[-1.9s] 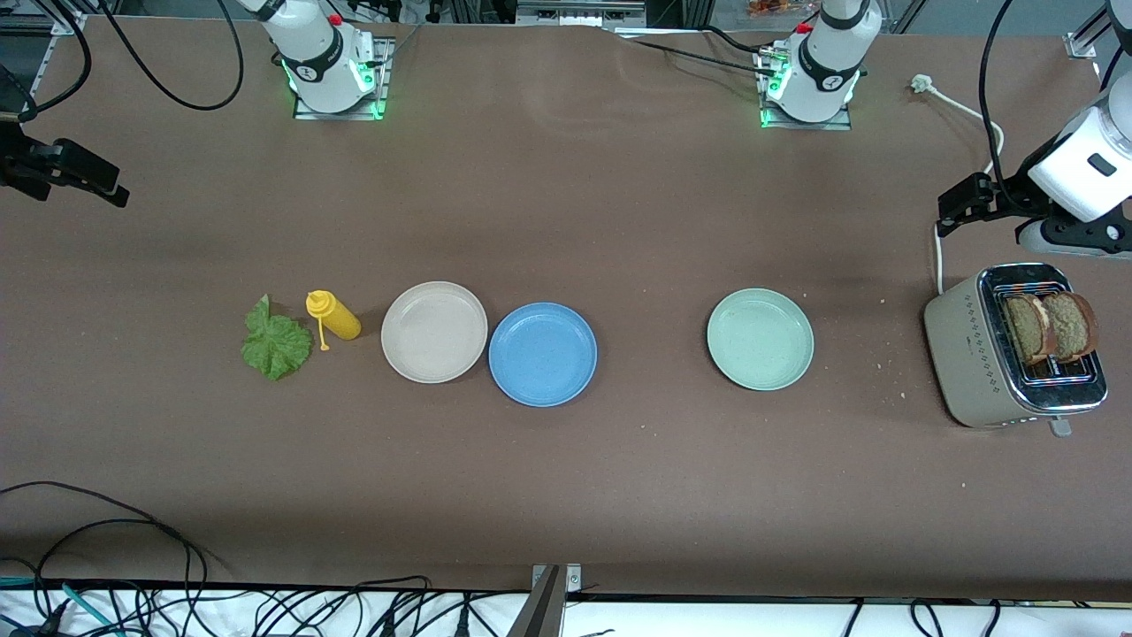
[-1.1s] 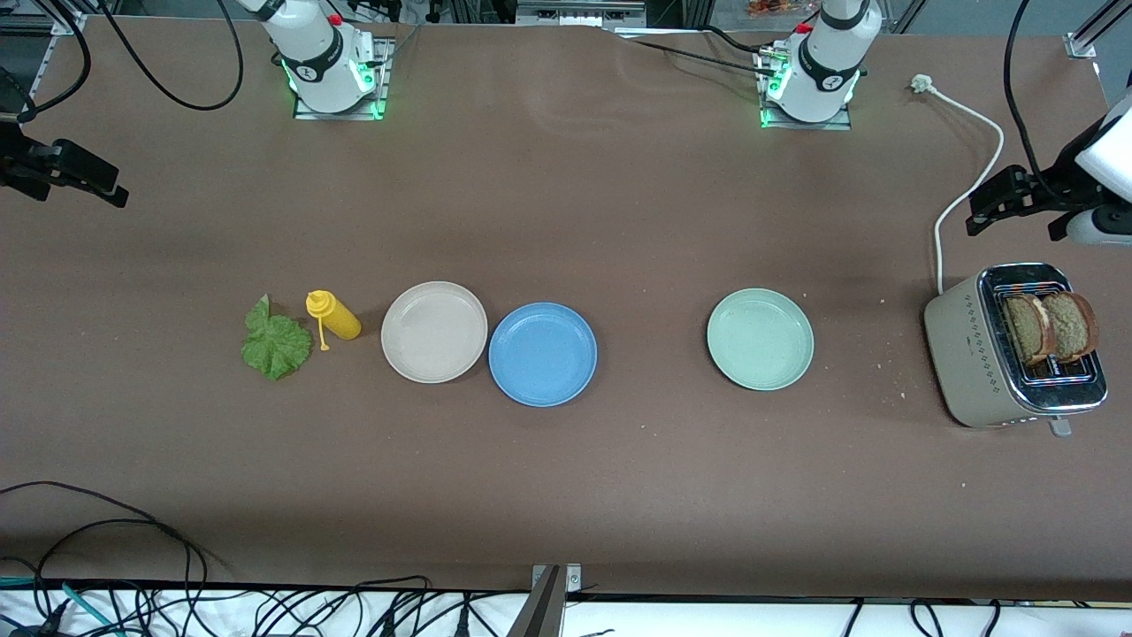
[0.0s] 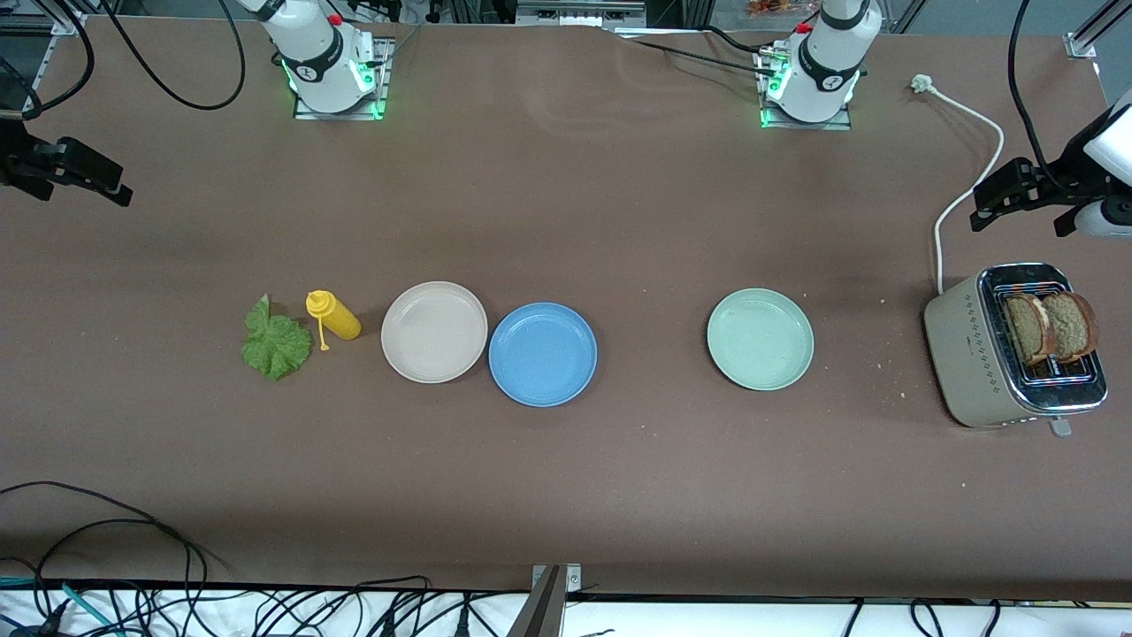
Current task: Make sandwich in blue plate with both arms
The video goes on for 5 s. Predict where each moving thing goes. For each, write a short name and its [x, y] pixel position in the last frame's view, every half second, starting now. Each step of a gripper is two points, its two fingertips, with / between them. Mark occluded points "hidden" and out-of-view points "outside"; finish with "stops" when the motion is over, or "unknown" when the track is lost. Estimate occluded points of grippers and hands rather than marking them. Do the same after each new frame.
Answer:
robot's left gripper: [976, 224]/[1054, 229] [976, 224]/[1054, 229] [977, 224]/[1054, 229] [977, 224]/[1054, 229] [977, 224]/[1054, 229] [977, 224]/[1054, 229] [976, 224]/[1054, 229] [975, 223]/[1053, 228] [975, 224]/[1052, 229] [1026, 277]/[1095, 270] [1012, 302]/[1080, 295]

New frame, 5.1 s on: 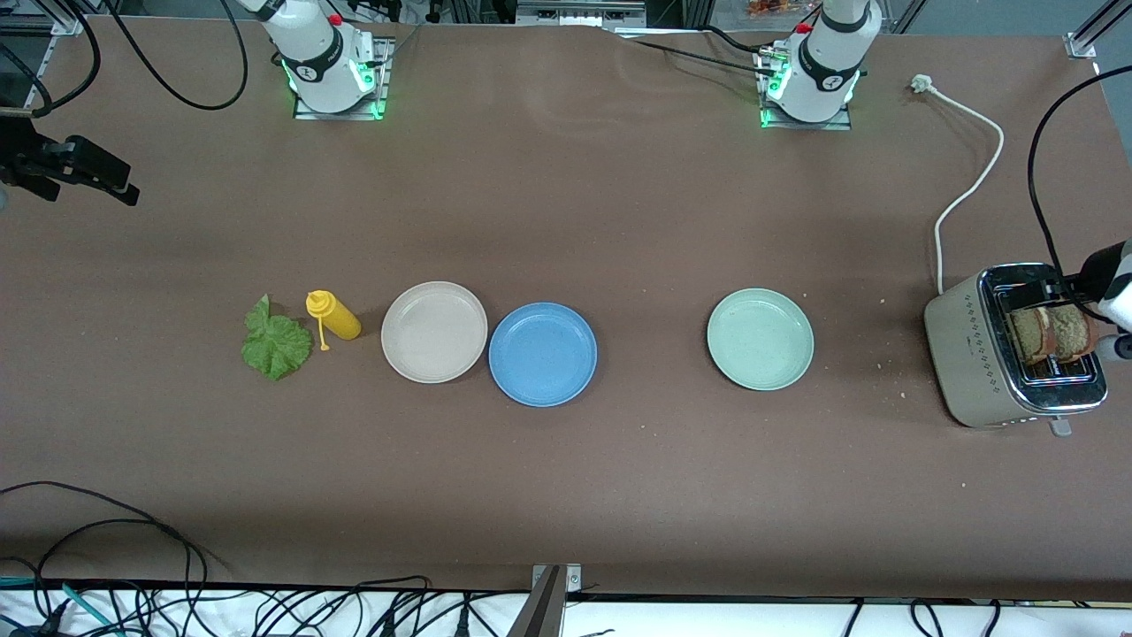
bread slice: [1021, 331] [1021, 331] [1021, 331] [1021, 331] [1022, 328] [1050, 303] [1066, 273] [994, 289] [871, 310] [728, 323] [613, 320]
robot's left gripper: [1008, 305]/[1074, 298] [1006, 325]/[1068, 319] [1003, 329]/[1063, 322] [1006, 330]/[1048, 325] [1026, 325]/[1034, 324] [1074, 287]/[1081, 286] [1092, 258]/[1099, 258] [1015, 273]/[1021, 274] [893, 297]/[897, 299] [747, 313]/[751, 314] [625, 314]/[629, 314]

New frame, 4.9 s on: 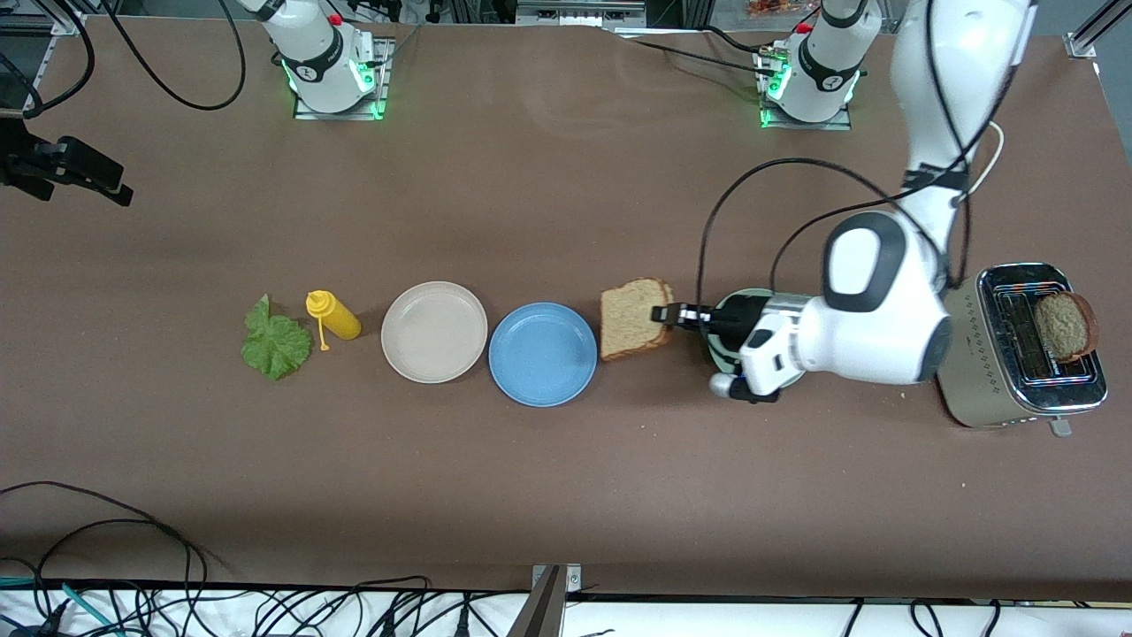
bread slice: [635, 318] [558, 323] [537, 334] [537, 343] [534, 346] [538, 349] stops
robot's left gripper: [651, 312]/[654, 313] [563, 318]/[566, 318] [539, 321]/[542, 322] [553, 336]/[556, 337] [547, 336]/[550, 337] [556, 348]/[574, 350] [614, 393]/[650, 395] [726, 416]/[768, 421] [850, 351]/[907, 363] [933, 235]/[1005, 236] [938, 228]/[1013, 223]
robot's right gripper: [53, 194]/[126, 199] [51, 193]/[124, 199] [51, 193]/[124, 199] [51, 193]/[123, 199] [51, 193]/[123, 199] [50, 193]/[123, 199] [50, 193]/[123, 199] [51, 193]/[123, 199] [67, 187]/[138, 191] [120, 219]/[182, 223] [175, 295]/[230, 299]

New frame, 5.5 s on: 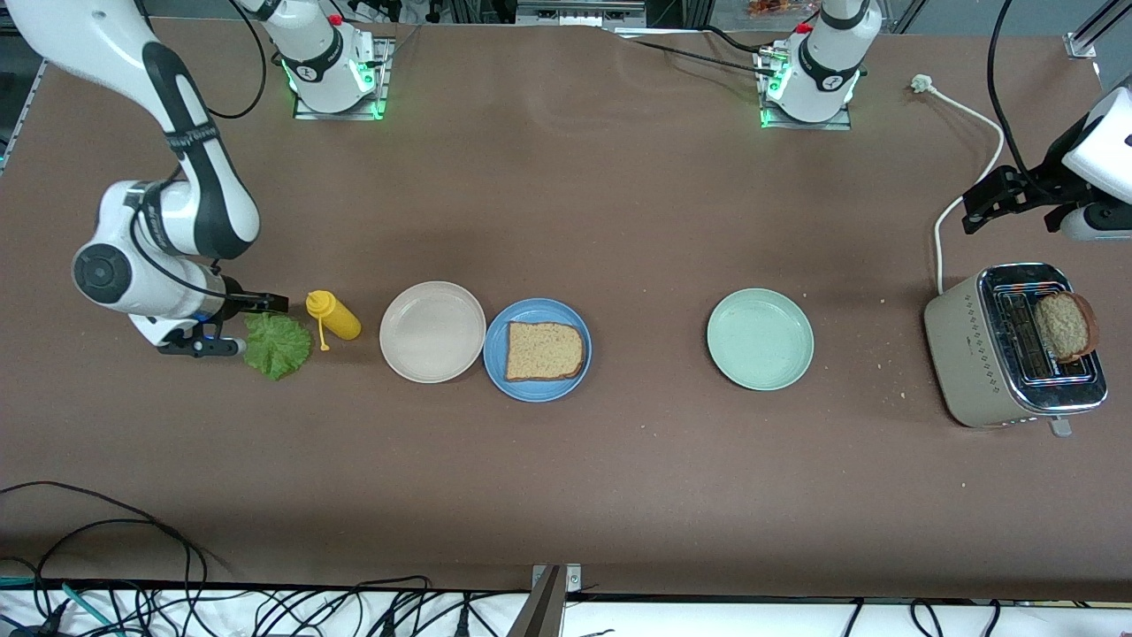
green lettuce leaf: [276, 341] [276, 341] [266, 340] [234, 332] [277, 315] [414, 317] [503, 338] [543, 336] [552, 332] stops
robot's right gripper: [233, 307]/[280, 309] [246, 318]/[286, 320] [265, 321]/[271, 322] [233, 309]/[238, 310] [268, 285]/[275, 286] [409, 287]/[417, 290] [504, 311]/[514, 314] [528, 324]/[545, 329] [477, 310]/[525, 325] [361, 289]/[417, 298] [194, 242]/[260, 241]

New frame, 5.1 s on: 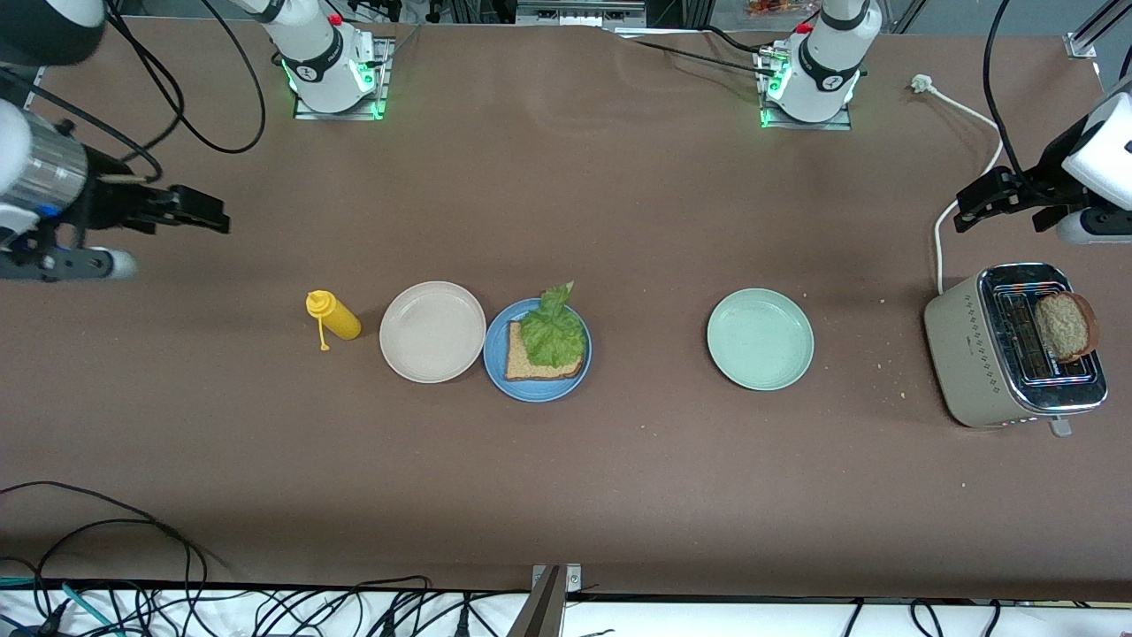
robot's left gripper: [959, 225]/[1032, 224] [965, 229]/[1036, 227] [983, 254]/[1052, 248] [988, 256]/[1056, 250] [972, 248]/[1042, 244] [967, 237]/[1036, 234] stops
robot's right gripper: [161, 228]/[228, 227] [148, 232]/[217, 233] [130, 215]/[196, 216] [112, 213]/[178, 215] [117, 210]/[184, 211] [123, 209]/[191, 209] [122, 209]/[190, 209] [123, 209]/[191, 209] [121, 209]/[189, 209] [129, 236]/[191, 225] [183, 285]/[216, 257]

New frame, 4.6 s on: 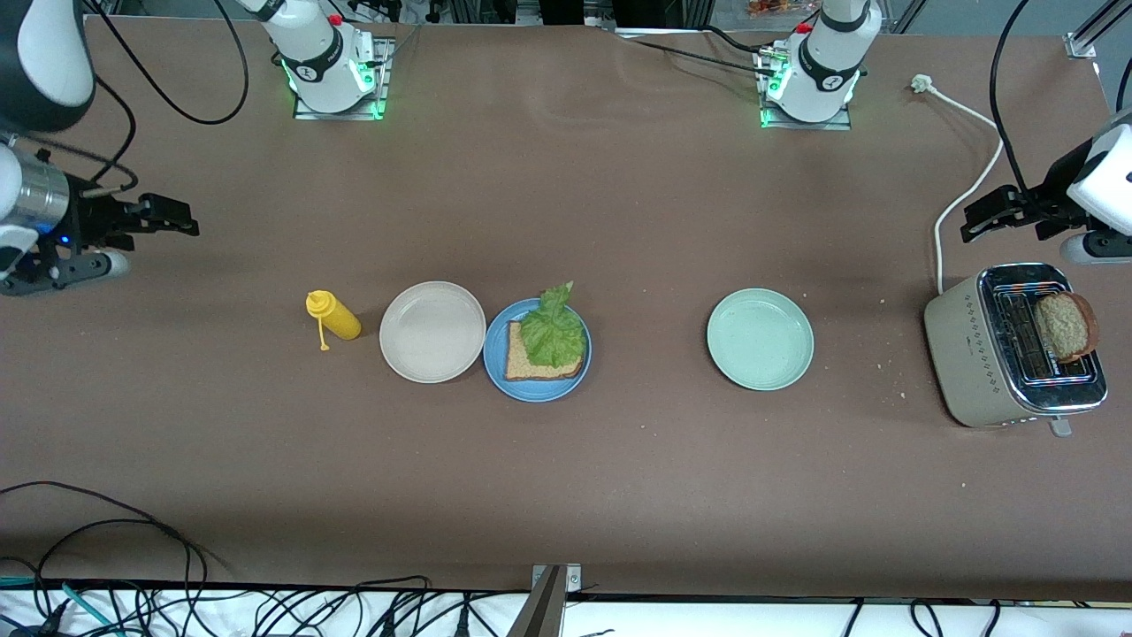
yellow mustard bottle: [333, 315] [333, 315] [333, 315] [333, 315] [333, 315] [334, 312] [333, 312] [338, 324] [387, 320] [423, 320] [433, 320]
robot's right gripper: [135, 244]/[193, 230] [195, 293]/[221, 261] [253, 314]/[258, 271] [303, 319]/[297, 271] [322, 325]/[313, 278] [335, 320]/[330, 291] [325, 313]/[324, 304] [339, 325]/[338, 321] [393, 329]/[393, 326] [450, 319]/[450, 315] [443, 324]/[443, 321]

